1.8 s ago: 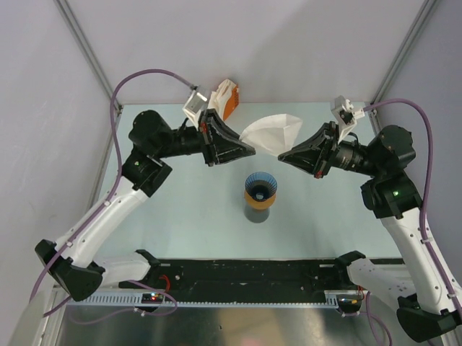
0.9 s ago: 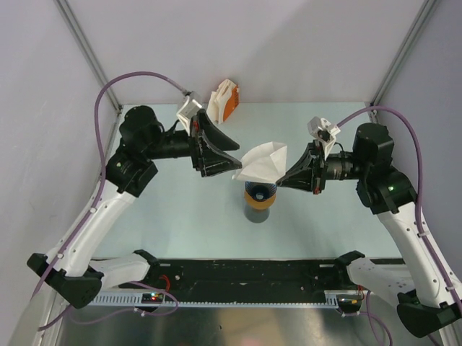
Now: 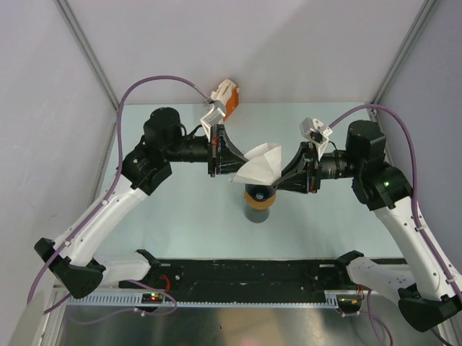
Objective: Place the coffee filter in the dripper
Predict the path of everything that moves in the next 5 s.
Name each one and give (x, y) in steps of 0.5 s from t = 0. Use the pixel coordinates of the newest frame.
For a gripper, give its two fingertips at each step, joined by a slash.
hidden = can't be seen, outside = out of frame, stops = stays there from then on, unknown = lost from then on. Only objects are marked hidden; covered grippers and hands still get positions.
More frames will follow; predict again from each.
white paper coffee filter: (260, 165) (261, 163) (261, 162) (259, 166) (258, 160) (255, 140) (256, 139) (256, 141) (257, 139) (255, 140) (253, 143)
robot's left gripper: (254, 166)/(254, 166) (255, 164)/(255, 164) (255, 158)/(256, 164) (254, 172)/(254, 179) (254, 173)/(254, 173) (252, 152)/(252, 152) (253, 151)/(253, 151) (255, 150)/(255, 150) stops
robot's right gripper: (272, 185)/(272, 181) (267, 182)/(266, 175) (265, 179)/(265, 179) (263, 185)/(263, 185) (269, 178)/(269, 166) (273, 170)/(283, 146) (261, 158)/(274, 130) (265, 157)/(270, 141) (264, 163)/(273, 136) (260, 157)/(267, 133) (261, 152)/(266, 137)

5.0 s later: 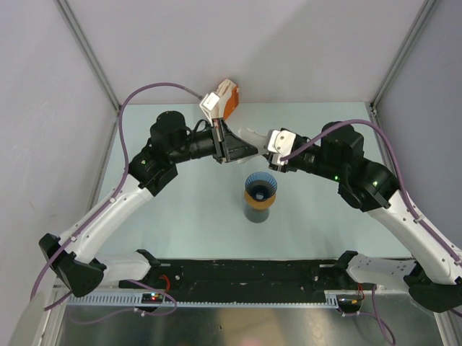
white paper coffee filter: (253, 143) (261, 153) (261, 172) (259, 176) (257, 181) (256, 173) (257, 165) (260, 163) (263, 163) (265, 166) (265, 171)
robot's left gripper: (256, 149)/(258, 150) (244, 147)/(252, 157) (242, 154)/(249, 173) (254, 164)/(257, 179) (259, 169)/(259, 169) (259, 156)/(259, 156) (260, 154)/(260, 154) (262, 159)/(262, 159) (253, 151)/(257, 163) (240, 149)/(245, 178) (257, 159)/(260, 183)
robot's right gripper: (261, 151)/(266, 138) (267, 162)/(269, 151) (264, 182)/(264, 173) (262, 188)/(262, 180) (265, 192)/(265, 169) (262, 194)/(265, 160) (261, 177)/(265, 155) (262, 173)/(264, 160) (267, 169)/(268, 163) (267, 176)/(267, 172) (264, 184)/(264, 181)

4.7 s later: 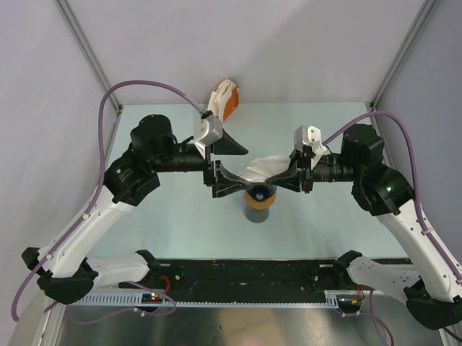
robot's left gripper: (249, 153)/(253, 183) (262, 169)/(262, 179) (262, 174)/(262, 174) (261, 169)/(261, 169) (261, 168)/(261, 168) (262, 169)/(262, 169) (262, 170)/(262, 170) (262, 174)/(262, 174) (261, 172)/(261, 172) (262, 170)/(262, 170) (260, 160)/(261, 174)
robot's right gripper: (266, 180)/(266, 176) (263, 185)/(263, 182) (273, 180)/(274, 166) (274, 177)/(275, 168) (274, 172)/(274, 172) (273, 167)/(273, 167) (273, 162)/(273, 161) (273, 157)/(273, 157) (275, 173)/(276, 165) (273, 180)/(273, 178) (273, 179)/(273, 179)

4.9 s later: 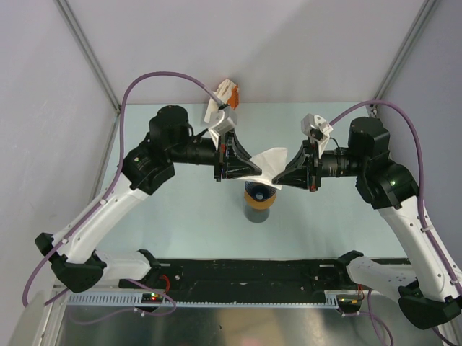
white paper coffee filter: (266, 167) (267, 148) (268, 125) (269, 120) (271, 118) (270, 117) (269, 117) (270, 115) (270, 117) (271, 120) (271, 121)
robot's left gripper: (261, 168)/(262, 170) (243, 143)/(249, 167) (256, 131)/(258, 148) (260, 125)/(259, 134) (256, 126)/(256, 126) (255, 125)/(255, 125) (259, 122)/(258, 132) (268, 130)/(268, 130) (260, 123)/(260, 123) (252, 122)/(252, 122) (247, 125)/(247, 125)
robot's right gripper: (273, 179)/(273, 179) (273, 162)/(273, 162) (271, 143)/(271, 143) (271, 137)/(271, 137) (272, 137)/(272, 137) (271, 142)/(271, 137) (270, 140)/(270, 140) (269, 139)/(269, 139) (270, 140)/(270, 140) stops

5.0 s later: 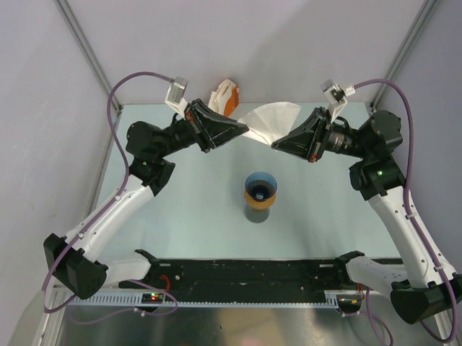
white paper coffee filter: (271, 121) (275, 147) (267, 170) (263, 177) (261, 178) (259, 180) (257, 161) (255, 141) (255, 149) (256, 144) (254, 146)
robot's left gripper: (247, 125)/(247, 125) (224, 124)/(231, 143) (233, 140)/(238, 163) (244, 149)/(246, 174) (249, 158)/(249, 177) (256, 170)/(256, 182) (253, 152)/(253, 152) (255, 146)/(255, 146) (257, 147)/(257, 147) (257, 146)/(257, 146) (254, 144)/(255, 144)
robot's right gripper: (273, 143)/(273, 143) (282, 160)/(282, 160) (277, 178)/(277, 178) (274, 182)/(274, 182) (272, 184)/(272, 184) (269, 184)/(269, 184) (276, 183)/(282, 154) (266, 164)/(277, 137) (262, 156)/(266, 144) (260, 163)/(270, 137) (261, 151)/(265, 141)

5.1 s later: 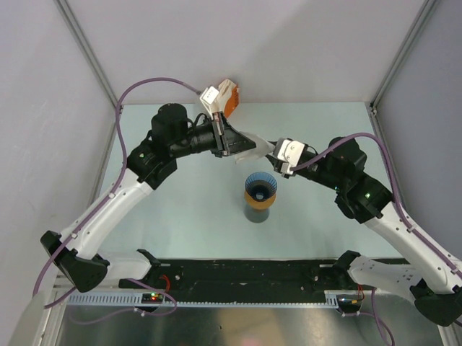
white paper coffee filter: (253, 146) (255, 152) (257, 157) (254, 140) (250, 134) (254, 144) (254, 151) (254, 167) (257, 180) stops
robot's left gripper: (254, 144)/(255, 144) (257, 151)/(265, 156) (259, 153)/(262, 155) (259, 144)/(259, 144) (257, 142)/(262, 141) (253, 146)/(260, 147) (254, 145)/(255, 145) (251, 173)/(251, 173) (257, 173)/(257, 173) (243, 158)/(258, 165) (194, 132)/(208, 134)
robot's right gripper: (262, 151)/(265, 142) (261, 154)/(265, 144) (261, 159)/(267, 143) (256, 153)/(265, 130) (256, 143)/(263, 128) (258, 148)/(264, 136) (258, 158)/(264, 142) (289, 172)/(304, 150) (298, 177)/(313, 160) (297, 162)/(304, 154) (260, 168)/(260, 168)

